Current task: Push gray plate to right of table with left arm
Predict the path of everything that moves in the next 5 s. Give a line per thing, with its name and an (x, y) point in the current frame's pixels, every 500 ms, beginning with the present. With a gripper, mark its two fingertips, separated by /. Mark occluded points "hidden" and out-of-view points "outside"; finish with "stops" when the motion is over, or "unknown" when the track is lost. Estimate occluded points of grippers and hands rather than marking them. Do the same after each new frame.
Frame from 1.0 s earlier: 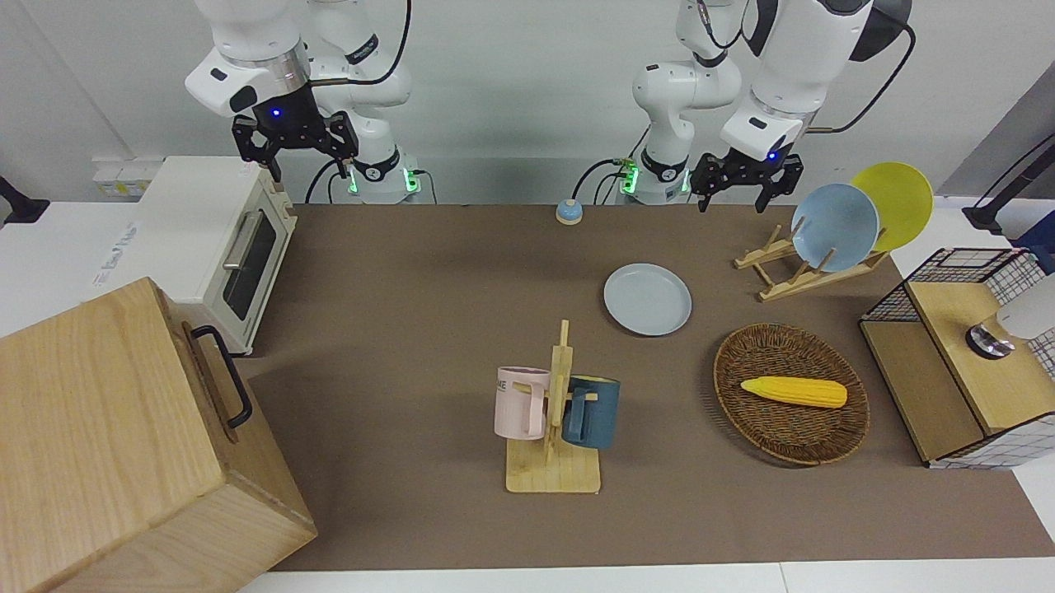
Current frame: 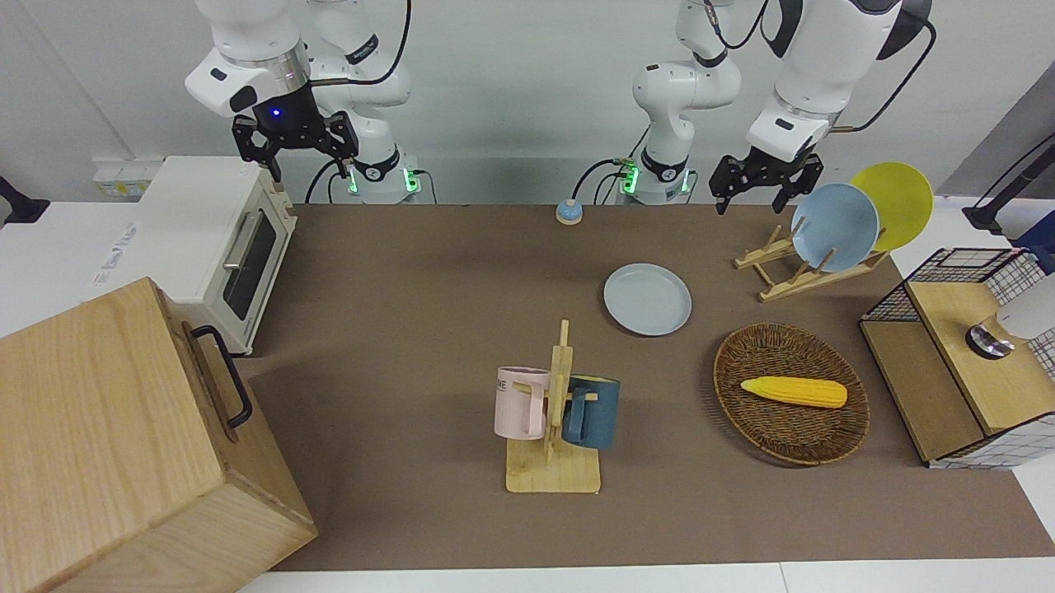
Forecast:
gray plate: (648, 300) (648, 300) (648, 300) (648, 300) (635, 297) (584, 286) (535, 278) (494, 277) (461, 280) (448, 282) (448, 282)
right gripper: (720, 212)/(776, 212) (708, 235)/(760, 234) (692, 259)/(735, 257) (675, 280)/(690, 278) (663, 289)/(668, 287) (615, 281)/(620, 280) (566, 271)/(571, 273) (527, 269)/(532, 270) (495, 271)/(500, 273) (479, 274)/(486, 275) (470, 277)/(511, 280)

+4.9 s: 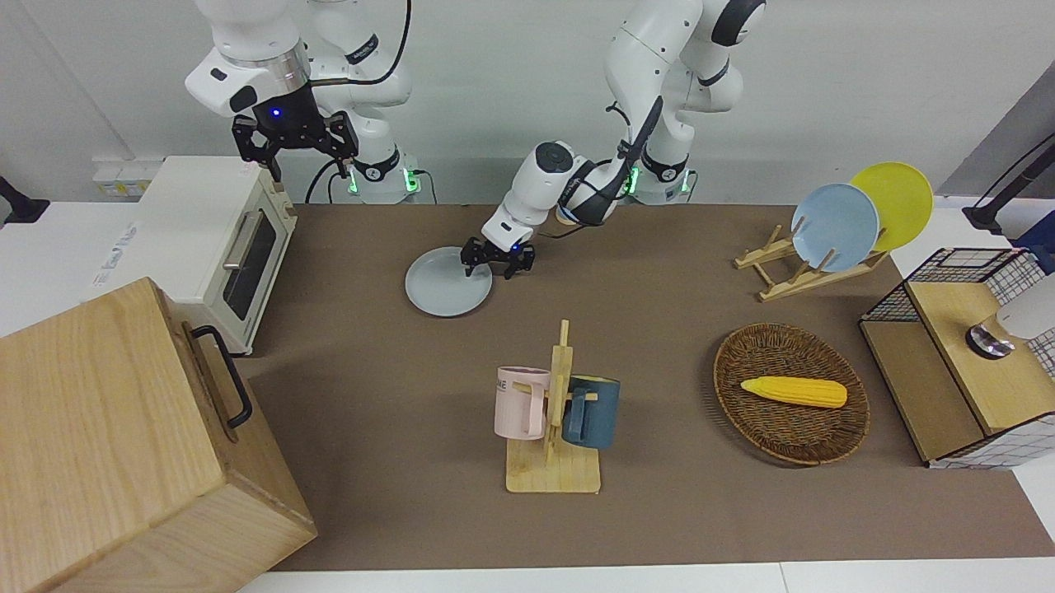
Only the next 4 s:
right gripper: (467, 275)/(506, 278) (496, 286)/(540, 289) (550, 287)/(596, 290) (606, 288)/(654, 290) (640, 263)/(691, 263) (673, 236)/(726, 233) (705, 209)/(762, 204) (723, 207)/(778, 201) (735, 200)/(788, 193)

